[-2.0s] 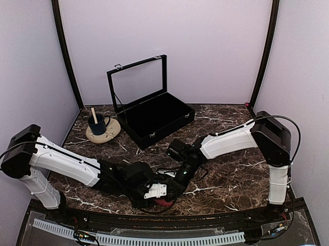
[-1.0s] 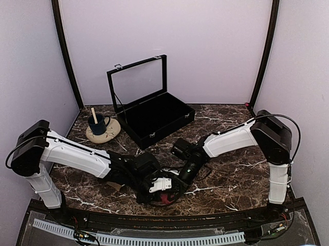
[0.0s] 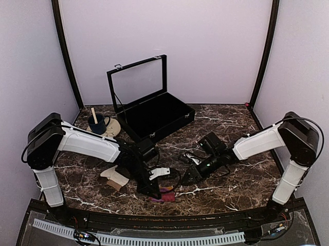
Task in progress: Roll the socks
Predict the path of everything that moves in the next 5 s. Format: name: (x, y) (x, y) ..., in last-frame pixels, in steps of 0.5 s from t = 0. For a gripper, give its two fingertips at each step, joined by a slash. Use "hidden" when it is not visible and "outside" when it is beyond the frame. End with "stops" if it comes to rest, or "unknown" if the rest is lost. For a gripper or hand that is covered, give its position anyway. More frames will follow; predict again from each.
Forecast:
magenta and orange striped sock: (163, 194) (162, 194) (161, 194) (159, 195) (159, 195) (157, 194) (154, 194) (151, 195) (151, 199) (155, 196) (152, 179)
robot's left gripper: (159, 196)/(159, 198) (158, 195)/(158, 196) (157, 196)/(157, 197) (157, 196)/(157, 197) (157, 196)/(157, 197) (156, 196)/(156, 196) (150, 189)/(151, 190) (143, 180)/(146, 182) (135, 164)/(140, 166) (125, 158)/(131, 160) (123, 155)/(129, 157)
robot's right gripper: (181, 183)/(185, 183) (181, 183)/(185, 179) (173, 196)/(176, 187) (166, 203)/(168, 192) (163, 202)/(164, 192) (163, 198)/(163, 194) (159, 198)/(159, 195) (156, 200)/(156, 198) (154, 203)/(155, 201) (160, 197)/(161, 196) (156, 179)/(157, 179)

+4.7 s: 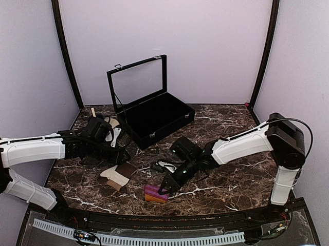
magenta and orange striped sock: (156, 194) (149, 171) (152, 157) (165, 167) (166, 174) (165, 180) (167, 180) stops
robot's left gripper: (124, 156)/(130, 158) (123, 154)/(129, 156) (129, 150)/(135, 152) (133, 154)/(138, 155) (130, 154)/(137, 155) (128, 140)/(137, 139) (131, 135)/(141, 132) (131, 139)/(141, 135) (130, 139)/(140, 135) (132, 140)/(140, 136) (136, 139)/(141, 137)
robot's right gripper: (160, 193)/(161, 192) (154, 170)/(155, 170) (156, 156)/(158, 155) (172, 163)/(173, 161) (170, 176)/(172, 174) (169, 181)/(171, 179) (172, 181)/(173, 179) (173, 181)/(175, 179) stops

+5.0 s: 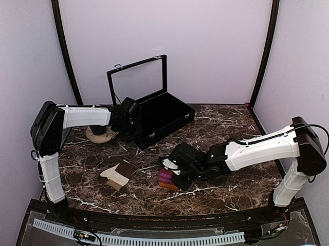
magenta and orange striped sock: (168, 179) (168, 171) (169, 141) (169, 125) (171, 126) (168, 133) (167, 143) (166, 147) (167, 148) stops
black case with glass lid: (152, 107) (152, 108) (155, 109) (166, 113) (172, 117) (173, 118) (176, 121) stops
robot's left gripper: (136, 139)/(141, 137) (135, 140)/(140, 138) (136, 140)/(140, 139) (142, 145)/(146, 144) (143, 148)/(146, 147) (142, 150)/(146, 149) (142, 154)/(146, 153) stops
robot's right gripper: (173, 179)/(175, 177) (174, 172)/(175, 170) (175, 142)/(177, 140) (174, 124)/(176, 122) (176, 125)/(177, 123) (174, 134)/(175, 132) (172, 148)/(174, 146) (172, 150)/(174, 148) (175, 151)/(176, 149) (172, 153)/(176, 150) (172, 148)/(178, 144)

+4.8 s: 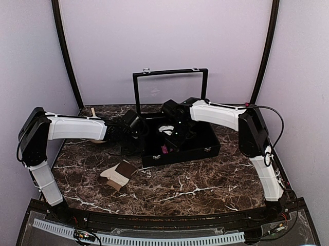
magenta and orange striped sock: (167, 149) (170, 150) (172, 151) (172, 151) (172, 151) (173, 150) (175, 145) (175, 138) (176, 132) (177, 129) (177, 129)
black case with glass lid: (177, 122) (177, 123) (178, 124) (178, 124) (178, 124) (178, 123) (177, 120) (174, 114) (172, 110) stops
robot's left gripper: (142, 154)/(145, 153) (142, 154)/(145, 154) (143, 156)/(149, 155) (142, 152)/(150, 152) (131, 142)/(146, 140) (108, 154)/(123, 152) (109, 156)/(123, 154) (111, 157)/(124, 155) (108, 165)/(123, 164) (107, 170)/(122, 168) (106, 176)/(120, 175)
robot's right gripper: (171, 152)/(176, 148) (175, 138)/(182, 133) (177, 146)/(180, 144) (174, 163)/(174, 163) (173, 162)/(173, 162) (180, 159)/(180, 159) (187, 154)/(187, 154) (186, 145)/(186, 145) (186, 137)/(186, 137) (189, 135)/(189, 135) (190, 133)/(192, 132)

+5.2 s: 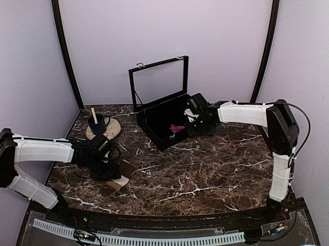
cream and brown sock: (118, 175) (120, 175) (125, 175) (129, 176) (129, 178) (129, 179) (129, 179) (129, 180) (129, 179) (136, 177) (137, 173)
robot's left gripper: (106, 178)/(120, 176) (107, 180)/(120, 179) (114, 182)/(122, 182) (120, 183)/(121, 183) (119, 186)/(119, 186) (120, 187)/(121, 187) (121, 188)/(121, 188) (121, 189)/(121, 189) (119, 185)/(120, 185) stops
robot's right gripper: (189, 133)/(190, 132) (185, 138)/(186, 137) (187, 138)/(187, 138) (184, 146)/(184, 146) (153, 168)/(157, 167) (136, 184)/(141, 184) (134, 192)/(140, 193) (131, 193)/(137, 194) (136, 192)/(136, 192) (141, 160)/(141, 160) (145, 154)/(145, 154)

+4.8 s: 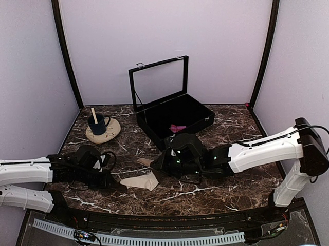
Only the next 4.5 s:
cream and brown sock: (143, 177) (130, 168) (118, 160) (125, 167) (139, 179) (146, 184) (140, 182) (131, 187) (127, 190) (124, 191)
robot's left gripper: (115, 185)/(118, 185) (114, 181)/(117, 181) (103, 176)/(106, 176) (105, 183)/(107, 182) (120, 184)/(120, 184) (125, 190)/(125, 190) (124, 195)/(124, 195) (123, 193)/(123, 193) (117, 192)/(117, 192) (113, 190)/(113, 190)
robot's right gripper: (151, 164)/(151, 164) (119, 122)/(119, 122) (109, 130)/(109, 130) (167, 179)/(167, 179) (168, 174)/(168, 174) (164, 170)/(164, 170) (139, 163)/(139, 163) (129, 183)/(129, 183) (118, 184)/(118, 184) (117, 192)/(118, 192)

